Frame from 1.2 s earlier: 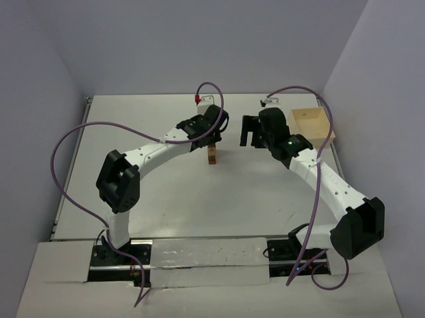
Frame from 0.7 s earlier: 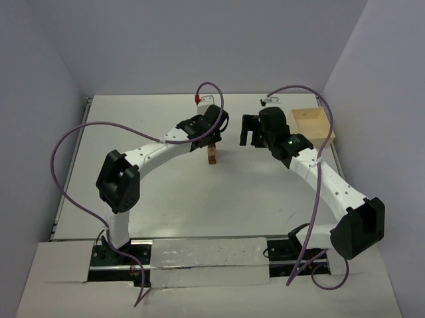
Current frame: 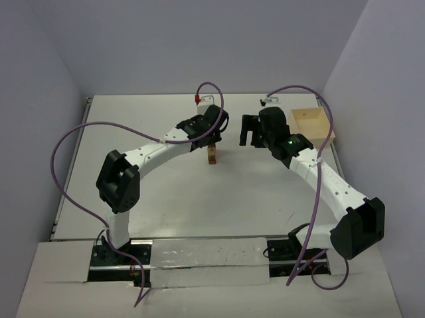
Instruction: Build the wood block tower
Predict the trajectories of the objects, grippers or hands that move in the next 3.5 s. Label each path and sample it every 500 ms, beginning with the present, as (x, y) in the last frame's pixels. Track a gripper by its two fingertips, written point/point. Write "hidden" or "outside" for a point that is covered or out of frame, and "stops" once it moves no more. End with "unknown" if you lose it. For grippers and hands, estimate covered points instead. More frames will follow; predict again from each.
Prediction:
left gripper: (206, 140)/(217, 140) (206, 140)/(217, 140) (206, 140)/(217, 140) (206, 141)/(217, 141) (204, 141)/(219, 141) (201, 141)/(223, 141) (188, 122)/(210, 120) (159, 105)/(174, 104)

